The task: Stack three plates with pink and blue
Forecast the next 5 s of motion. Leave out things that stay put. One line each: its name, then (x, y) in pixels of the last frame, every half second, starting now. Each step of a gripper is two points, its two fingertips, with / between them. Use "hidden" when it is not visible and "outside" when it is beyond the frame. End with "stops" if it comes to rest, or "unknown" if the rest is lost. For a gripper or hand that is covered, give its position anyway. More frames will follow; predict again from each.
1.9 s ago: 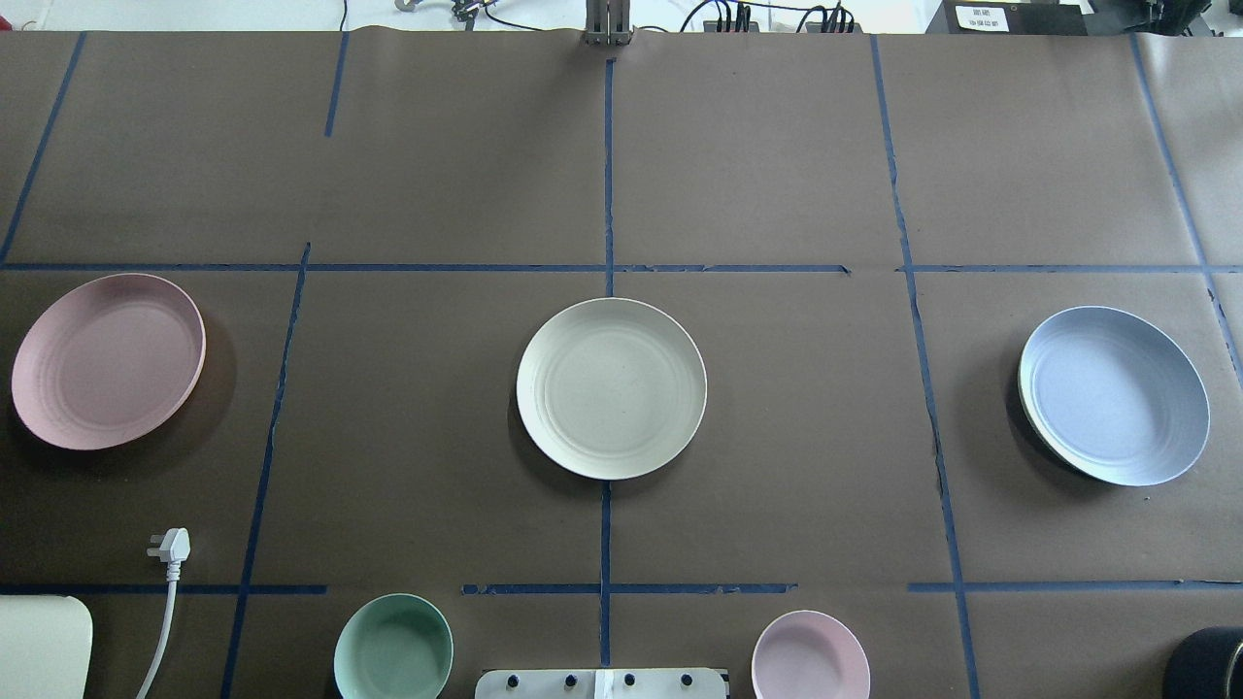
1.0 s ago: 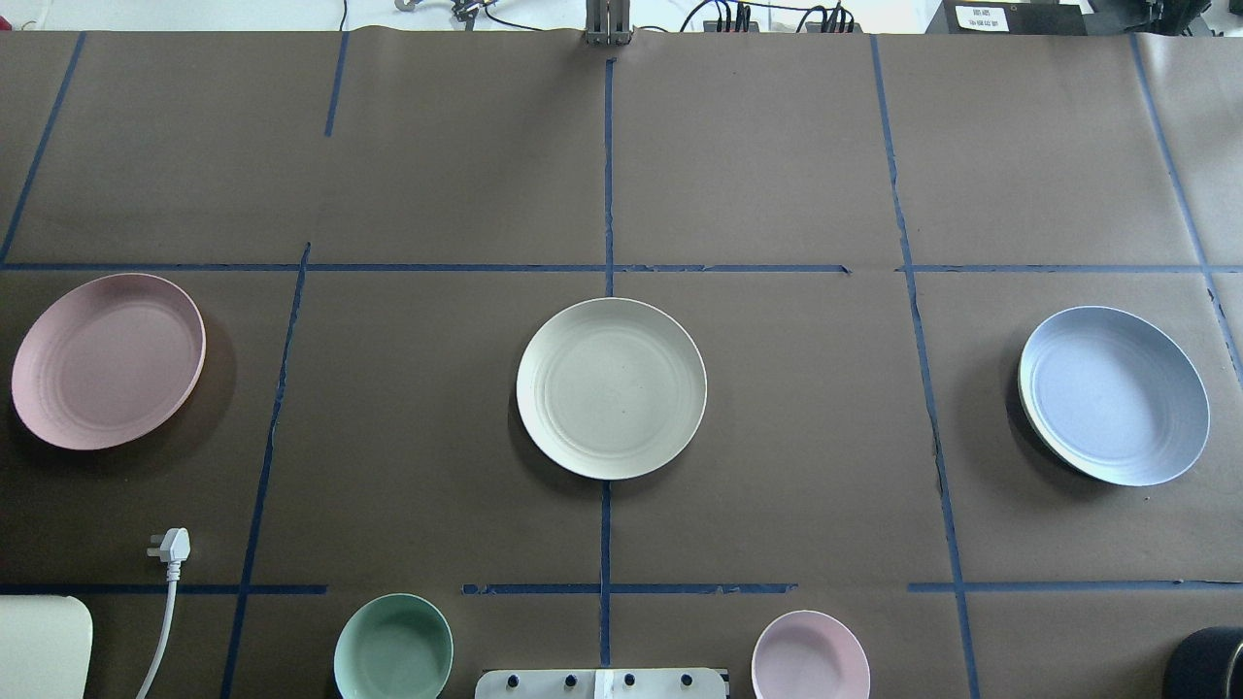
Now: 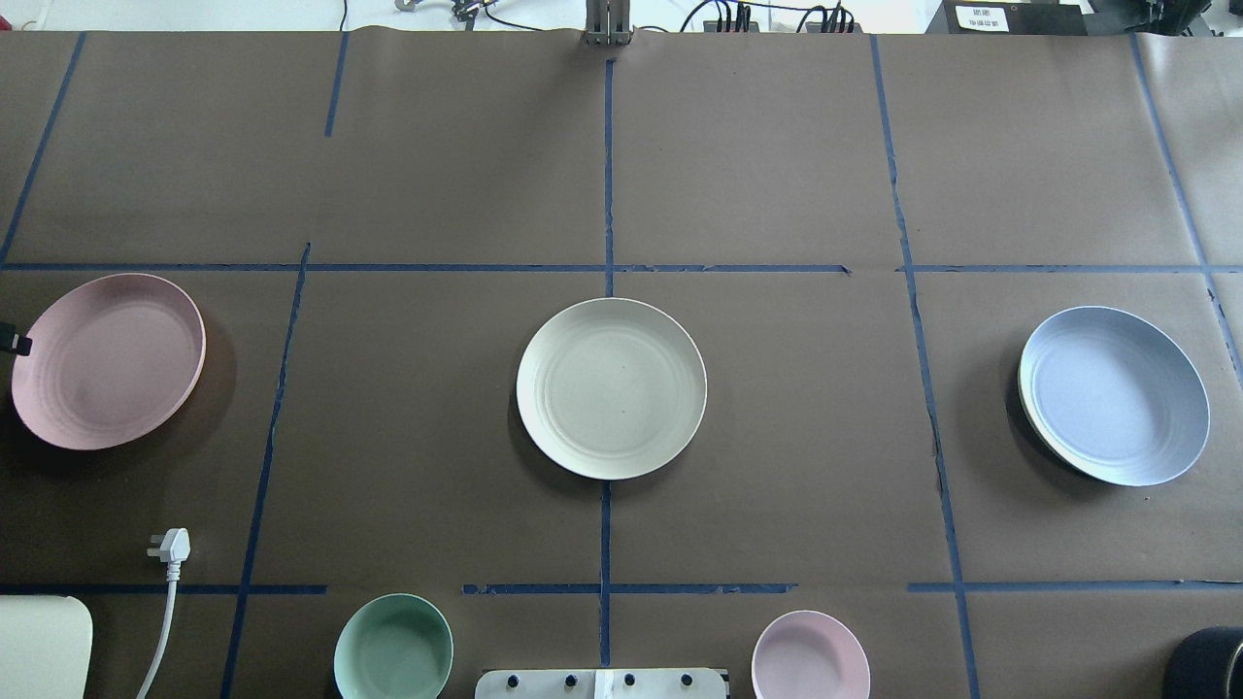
pink plate: (109, 361) (109, 361) (109, 361) (111, 361) (152, 342) (281, 314) (484, 348) (577, 368) (600, 379) (614, 386) (614, 386)
left gripper: (31, 346)/(23, 357) (40, 356)/(30, 364) (39, 359)/(33, 365) (37, 359)/(33, 365) (72, 342)/(68, 347) (195, 313)/(189, 320) (404, 328)/(397, 341) (497, 336)/(490, 352) (517, 340)/(510, 357) (456, 324)/(451, 340) (322, 291)/(317, 303)

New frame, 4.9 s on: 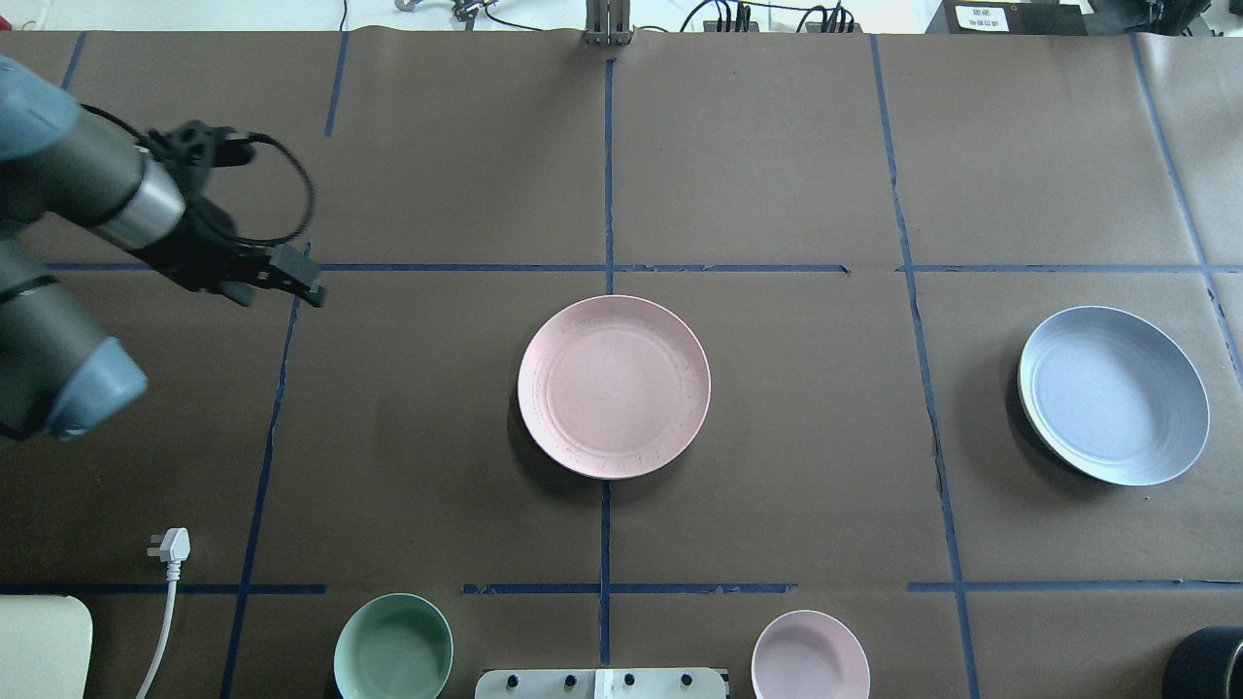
blue plate: (1115, 394) (1115, 394) (1115, 394) (1115, 394) (1115, 394) (1109, 395) (1084, 389) (1015, 346) (831, 290) (659, 327) (617, 362)
right gripper: outside outside (1206, 367)/(1222, 377) (1186, 381)/(1204, 388) (1161, 390)/(1183, 396) (1159, 389)/(1174, 395) (1153, 381)/(1159, 386) (1095, 341)/(1100, 347) (912, 291)/(918, 297) (743, 331)/(745, 341) (703, 346)/(703, 360)

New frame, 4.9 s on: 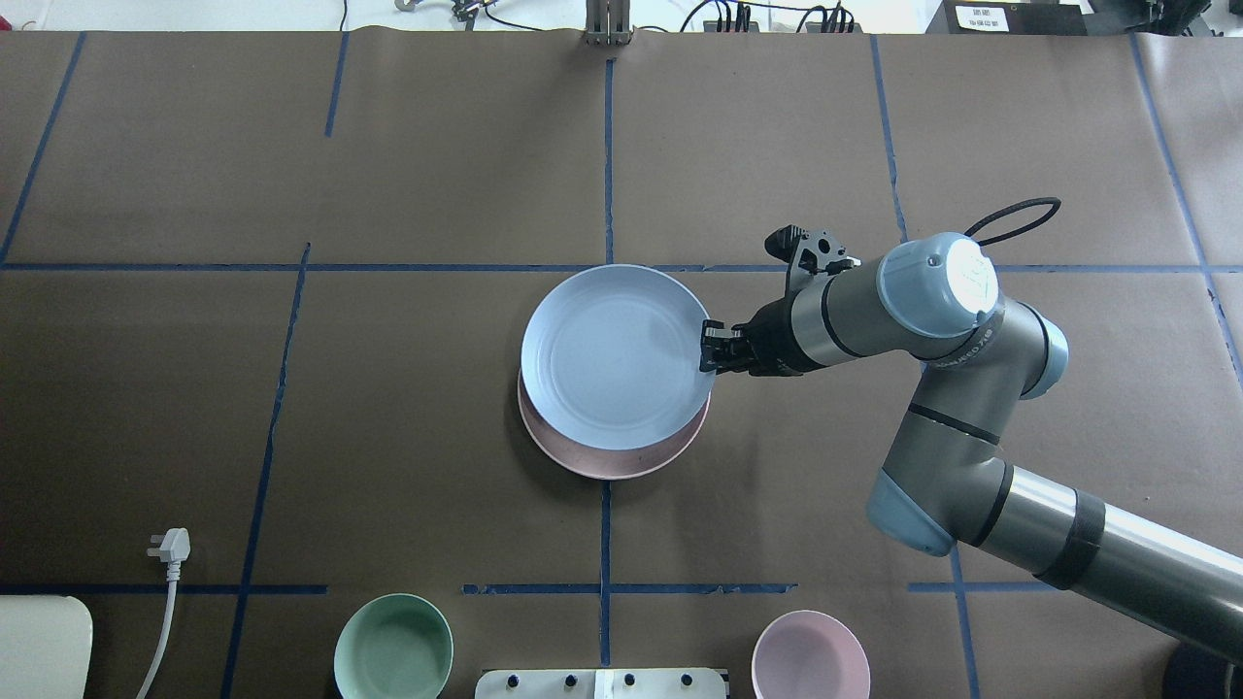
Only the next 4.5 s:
blue plate: (618, 357) (615, 375) (614, 386) stops
right gripper: (701, 351)/(701, 363) (707, 332)/(707, 350) (791, 304)/(789, 327) (1031, 260)/(1024, 282) (1177, 233)/(1167, 254) outside outside outside outside outside

